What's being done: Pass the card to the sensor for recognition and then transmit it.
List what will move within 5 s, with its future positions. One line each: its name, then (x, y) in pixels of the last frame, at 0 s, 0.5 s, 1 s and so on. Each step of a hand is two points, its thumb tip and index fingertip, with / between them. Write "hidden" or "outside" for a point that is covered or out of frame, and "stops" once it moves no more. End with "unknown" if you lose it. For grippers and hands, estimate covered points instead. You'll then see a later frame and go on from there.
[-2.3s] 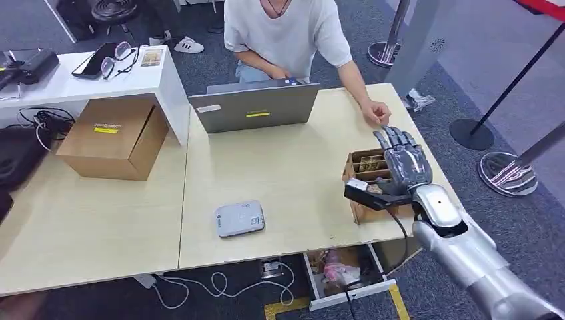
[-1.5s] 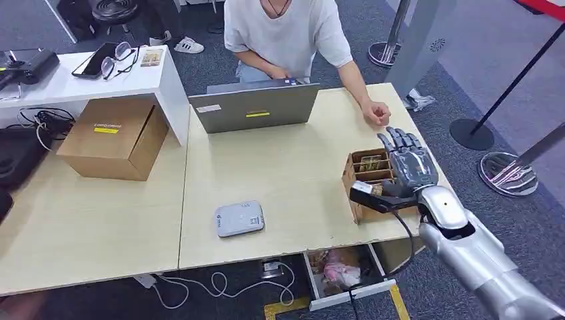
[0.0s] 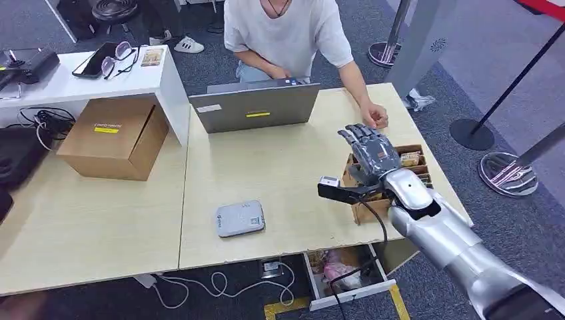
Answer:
robot hand: (350, 168)/(340, 132) (356, 165)/(347, 130) (362, 162)/(353, 129) (367, 161)/(359, 129) (371, 163)/(364, 134) (375, 166)/(368, 140) (378, 171)/(372, 150) (381, 172)/(378, 153) stops

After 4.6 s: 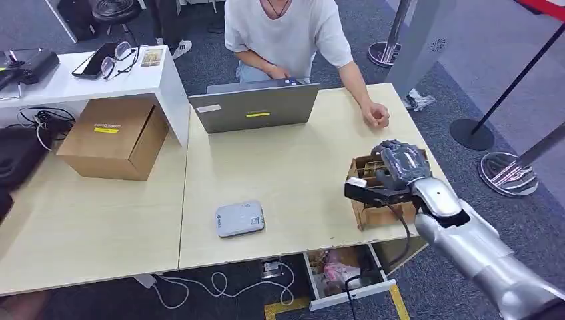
small gold printed card: (376, 169) (376, 169) (376, 169) (376, 169) (376, 170) (377, 173) (373, 166) (359, 139) (322, 113) (278, 87) (264, 73)
robot hand: (378, 172)/(373, 153) (380, 175)/(376, 154) (382, 179)/(377, 159) (381, 179)/(376, 158) (379, 178)/(375, 160) (379, 176)/(377, 164) (376, 168)/(374, 159) (367, 141)/(365, 134) (332, 116)/(331, 109) (291, 91)/(290, 83) (275, 77)/(272, 67)
left hand of seated person: (288, 74)/(287, 80) (288, 74)/(289, 80) (287, 74)/(286, 80) (288, 74)/(288, 80) (289, 74)/(289, 80) (289, 74)/(288, 80) (279, 73)/(277, 80) (237, 68)/(234, 77) (220, 70)/(213, 75) (210, 73)/(198, 74) (227, 69)/(222, 74)
right hand of seated person: (376, 124)/(382, 123) (376, 124)/(382, 123) (376, 124)/(382, 123) (376, 124)/(382, 123) (377, 124)/(383, 123) (377, 124)/(383, 123) (366, 114)/(372, 115) (340, 90)/(345, 94) (330, 69)/(329, 80) (325, 50)/(316, 66) outside

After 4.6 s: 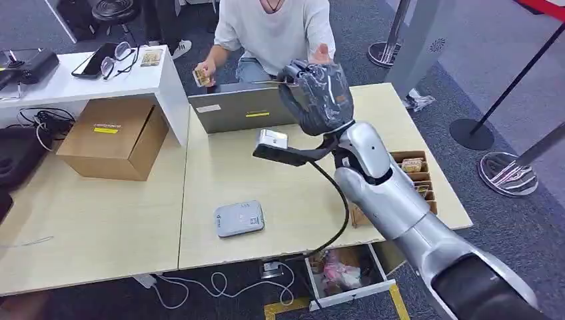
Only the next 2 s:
small gold printed card: (269, 82) (262, 70) (255, 58) (262, 63) (267, 67)
robot hand: (282, 86)/(282, 78) (273, 75)/(270, 65) (263, 64)/(259, 51) (267, 70)/(258, 36) (269, 75)/(258, 24)
left hand of seated person: (207, 73)/(195, 73) (232, 68)/(229, 75) (256, 63)/(262, 76) (261, 62)/(264, 73) (266, 61)/(266, 71)
bystander's hand: outside outside (24, 181)/(22, 195) (15, 181)/(14, 201) (8, 181)/(8, 206)

